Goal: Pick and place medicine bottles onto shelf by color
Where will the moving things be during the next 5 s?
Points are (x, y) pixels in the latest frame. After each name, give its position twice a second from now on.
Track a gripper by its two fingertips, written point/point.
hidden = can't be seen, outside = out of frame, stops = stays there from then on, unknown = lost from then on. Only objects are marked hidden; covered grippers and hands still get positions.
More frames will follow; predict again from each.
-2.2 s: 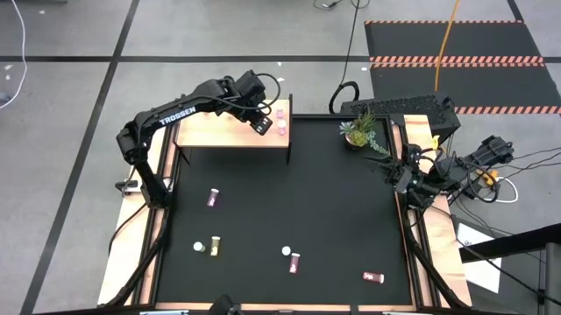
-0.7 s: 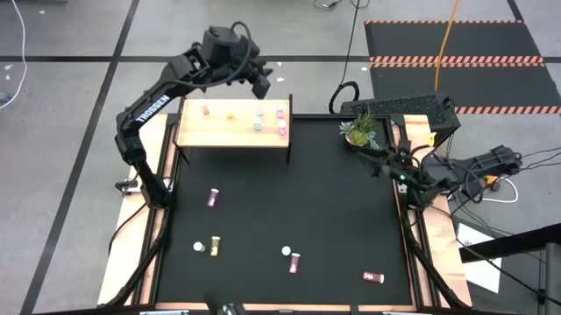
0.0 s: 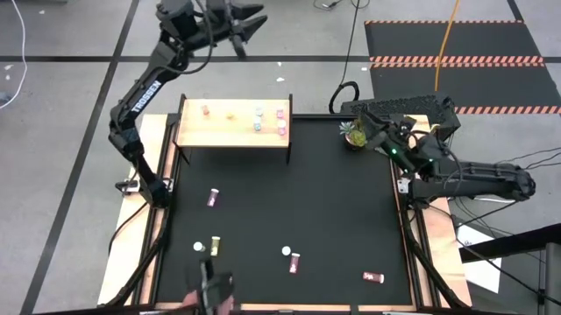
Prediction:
left gripper: (264, 6)/(267, 17) (246, 76)/(252, 86) (220, 158)/(216, 168) (207, 187)/(204, 197) (208, 197)/(203, 206) (205, 209)/(199, 218) (206, 220)/(201, 229) (215, 229)/(211, 237) (218, 232)/(213, 241) stops
right gripper: (361, 110)/(359, 119) (330, 151)/(330, 157) (328, 184)/(330, 193) (328, 184)/(329, 194) (325, 179)/(326, 187) (318, 179)/(320, 184) (319, 212)/(323, 218) (320, 219)/(324, 227) (320, 220)/(324, 228) stops

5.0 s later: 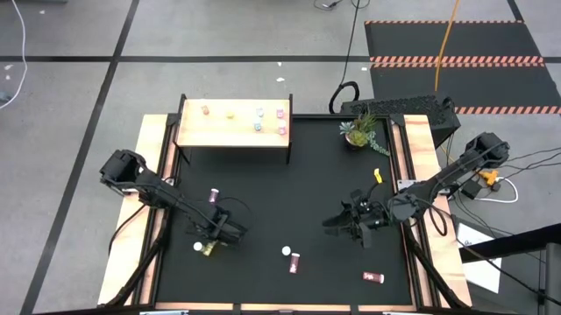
yellow medicine bottle: (210, 247) (213, 248) (213, 248) (213, 248) (213, 248) (217, 248) (225, 240) (230, 198) (226, 143) (224, 126) (225, 121)
left gripper: (216, 235)/(211, 244) (216, 237)/(217, 246) (213, 239)/(222, 248) (212, 241)/(221, 249) (213, 242)/(220, 249) (216, 242)/(224, 249) (223, 236)/(231, 240) (228, 190)/(236, 194) (224, 129)/(232, 136) (223, 116)/(230, 122) (222, 110)/(230, 117)
right gripper: (322, 223)/(325, 232) (319, 216)/(323, 225) (319, 216)/(323, 225) (319, 216)/(323, 225) (319, 218)/(322, 226) (319, 215)/(321, 223) (318, 212)/(319, 220) (317, 205)/(319, 212) (320, 193)/(322, 200) (322, 184)/(324, 190) (322, 179)/(324, 186)

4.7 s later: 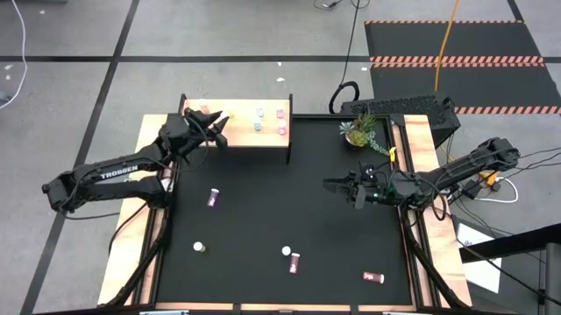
left gripper: (223, 110)/(230, 116) (221, 110)/(231, 118) (220, 109)/(232, 119) (219, 108)/(233, 121) (212, 129)/(225, 142) (209, 145)/(219, 151) (245, 186)/(251, 191) (274, 228)/(276, 234) (278, 265)/(273, 275) (287, 260)/(282, 271) (291, 257)/(289, 270)
right gripper: (323, 180)/(324, 186) (322, 179)/(324, 185) (322, 177)/(324, 183) (322, 176)/(323, 182) (324, 175)/(327, 181) (332, 176)/(334, 182) (333, 190)/(336, 197) (335, 217)/(338, 224) (336, 239)/(340, 244) (345, 247)/(350, 251) (359, 245)/(365, 249)

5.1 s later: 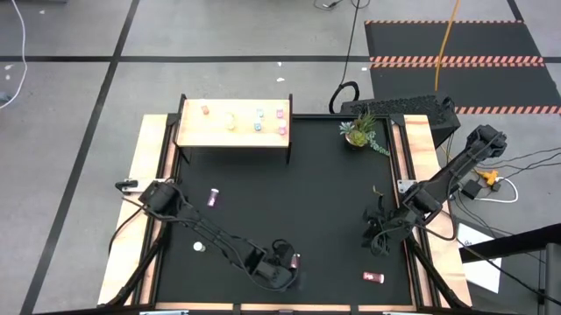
teal medicine bottle: hidden (286, 250) hidden hidden hidden hidden hidden hidden (283, 237) stops
left gripper: (292, 256)/(290, 270) (292, 255)/(293, 268) (289, 255)/(295, 264) (287, 255)/(294, 264) (284, 255)/(294, 263) (281, 254)/(295, 262) (282, 252)/(297, 259) stops

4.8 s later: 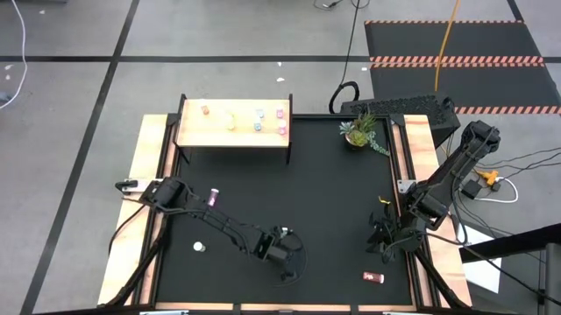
red medicine bottle: hidden hidden (316, 236) (322, 187) (324, 171) (325, 162) (324, 164) (323, 169) (323, 179) (322, 178) (304, 159)
left gripper: (287, 252)/(296, 256) (292, 249)/(302, 254) (316, 228)/(324, 235) (322, 177)/(327, 183) (323, 160)/(329, 167) (324, 151)/(330, 158) (325, 152)/(330, 161) (326, 155)/(328, 169) (326, 167)/(327, 184) (324, 171)/(325, 181) (305, 151)/(309, 161)
right gripper: (366, 250)/(373, 253) (365, 249)/(371, 253) (355, 234)/(355, 246) (347, 186)/(348, 202) (334, 170)/(331, 186) (326, 161)/(320, 176) (325, 163)/(319, 176) (323, 170)/(318, 180) (322, 181)/(318, 188) (321, 181)/(317, 189) (326, 170)/(323, 181)

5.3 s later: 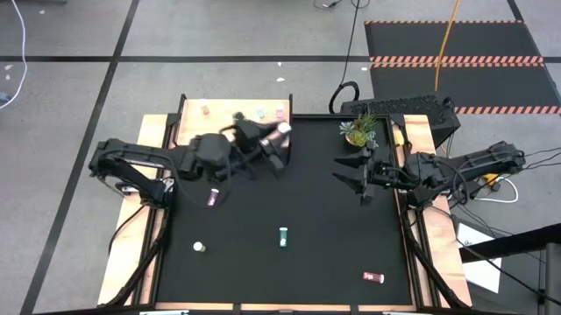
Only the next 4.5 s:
red medicine bottle: (277, 134) (248, 131) (219, 128) (197, 124) (199, 121) (201, 120) (204, 121) (205, 121) hidden (205, 122)
left gripper: (280, 124)/(286, 135) (249, 122)/(257, 129) (219, 119)/(228, 124) (195, 116)/(204, 119) (196, 112)/(205, 114) (197, 110)/(207, 112) (196, 108)/(208, 111) (188, 99)/(205, 107) (208, 101)/(228, 113) (250, 134)/(267, 154)
right gripper: (334, 159)/(331, 173) (337, 156)/(334, 170) (340, 152)/(336, 166) (343, 148)/(338, 162) (343, 144)/(338, 157) (343, 142)/(338, 155) (344, 143)/(339, 157) (345, 145)/(340, 159) (346, 164)/(342, 175) (352, 199)/(350, 209)

